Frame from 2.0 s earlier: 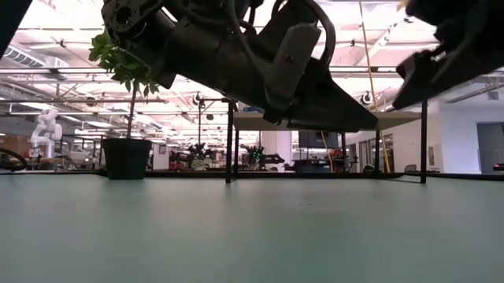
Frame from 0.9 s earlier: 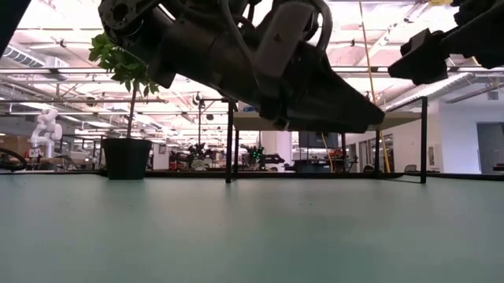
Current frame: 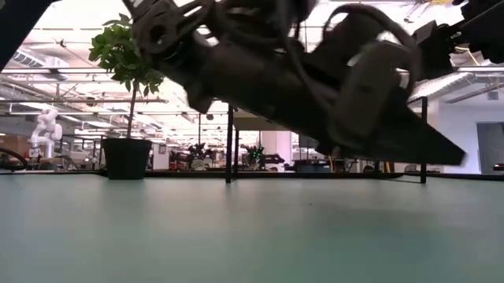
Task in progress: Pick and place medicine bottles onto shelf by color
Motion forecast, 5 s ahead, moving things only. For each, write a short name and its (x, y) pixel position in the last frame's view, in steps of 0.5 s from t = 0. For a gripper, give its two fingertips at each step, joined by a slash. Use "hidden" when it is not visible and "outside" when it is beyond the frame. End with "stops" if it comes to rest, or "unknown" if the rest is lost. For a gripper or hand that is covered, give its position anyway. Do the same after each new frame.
orange pill bottle: hidden hidden hidden hidden hidden hidden hidden hidden (497, 103) (492, 46) hidden
robot's left gripper: (430, 155)/(461, 155) (465, 164)/outside (462, 157)/outside (455, 162)/outside (448, 170)/outside (466, 141)/outside (494, 96)/outside outside outside (494, 38)/outside outside
robot's right gripper: (460, 35)/(399, 63) (494, 39)/(419, 73) outside/(457, 101) outside outside outside outside outside outside outside outside

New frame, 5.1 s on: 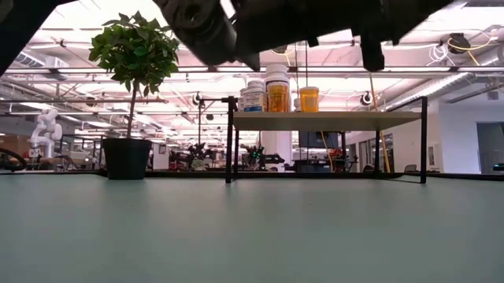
robot's left gripper: outside outside outside outside outside outside (403, 80)/(438, 30) (388, 115)/(425, 82) (388, 114)/(425, 80) (390, 119)/(428, 82) (389, 122)/(427, 84)

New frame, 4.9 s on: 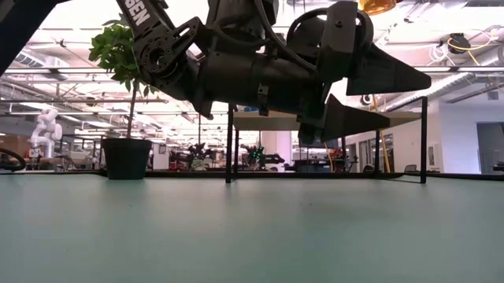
orange pill bottle: (376, 2) (342, 14) (327, 61) (318, 96) (314, 97) (313, 97) hidden hidden (313, 97) stops
robot's left gripper: (389, 120)/(428, 81) (338, 172)/(380, 161) (337, 173)/(379, 161) (336, 175)/(377, 166) (337, 173)/(378, 163) (339, 173)/(380, 164) (352, 164)/(388, 156) (344, 79)/(355, 67) (226, 7)/(225, 5) (170, 43)/(169, 43) (149, 41)/(149, 41)
robot's right gripper: outside outside/(328, 0) (313, 51)/(318, 57) (304, 76)/(309, 83) (299, 85)/(305, 90) (300, 86)/(308, 92) (304, 52)/(309, 64) (329, 15)/(318, 30) (351, 11)/(350, 12) (382, 12)/(382, 12) (393, 23)/(393, 23)

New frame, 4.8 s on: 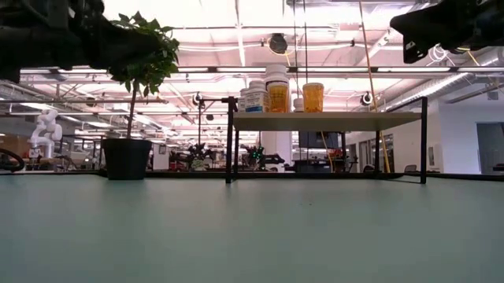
robot's left gripper: (161, 41)/(161, 40) (146, 44)/(145, 43) (140, 58)/(138, 57) (130, 58)/(128, 57) (123, 59)/(121, 57) (125, 61)/(123, 60) (120, 63)/(118, 61) (121, 60)/(119, 59) stops
robot's right gripper: (392, 23)/(392, 23) (392, 26)/(392, 26) (398, 29)/(398, 29) (406, 46)/(406, 46) (406, 46)/(406, 46) (399, 56)/(399, 56) (401, 65)/(401, 65) (396, 77)/(396, 77) stops

